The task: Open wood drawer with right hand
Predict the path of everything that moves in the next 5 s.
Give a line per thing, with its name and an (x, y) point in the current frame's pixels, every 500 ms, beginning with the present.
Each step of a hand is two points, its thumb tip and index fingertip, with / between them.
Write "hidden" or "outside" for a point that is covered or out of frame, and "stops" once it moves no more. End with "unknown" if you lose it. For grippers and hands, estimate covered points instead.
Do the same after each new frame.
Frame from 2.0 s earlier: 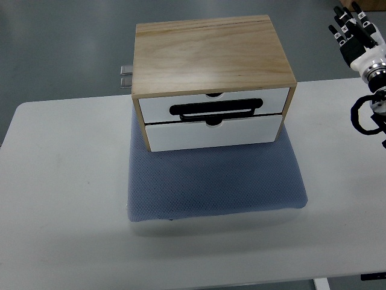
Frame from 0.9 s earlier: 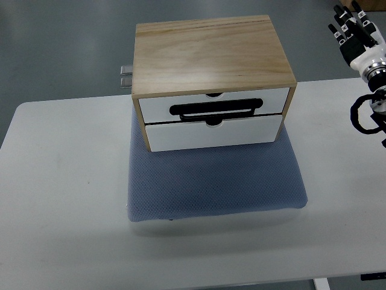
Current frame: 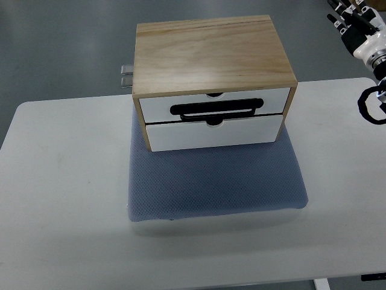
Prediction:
black and white five-fingered robot hand: (344, 14)/(352, 0) outside (268, 8)/(249, 0) (247, 72)/(203, 43) (242, 105)/(195, 75) (241, 129)/(198, 102) (240, 136)/(200, 110) (239, 138)/(201, 112) (239, 141)/(203, 114) (236, 142)/(200, 115) (235, 144)/(199, 117)

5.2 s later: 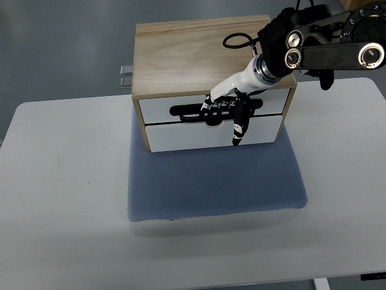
white-fronted wooden drawer with black handle: (214, 105) (215, 112) (217, 119) (213, 123) (210, 128) (207, 128) (206, 127) (212, 126) (216, 124) stops
black and white five-fingered robot hand: (235, 144)/(199, 117) (239, 152)/(201, 126) (248, 167)/(204, 141) (245, 177)/(198, 149) (245, 188)/(194, 158) (242, 189)/(190, 159) (240, 188)/(188, 158) (247, 184)/(196, 156) (252, 178)/(201, 152) (256, 168)/(206, 142) (250, 134)/(200, 101)

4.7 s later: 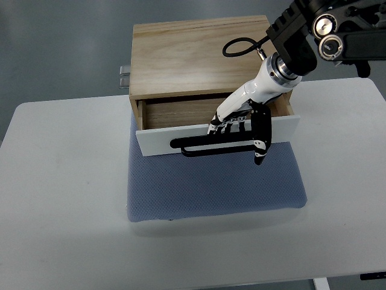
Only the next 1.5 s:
black and white five-fingered robot hand: (258, 164)/(209, 137) (245, 114)/(194, 77) outside (353, 0)/(362, 0)

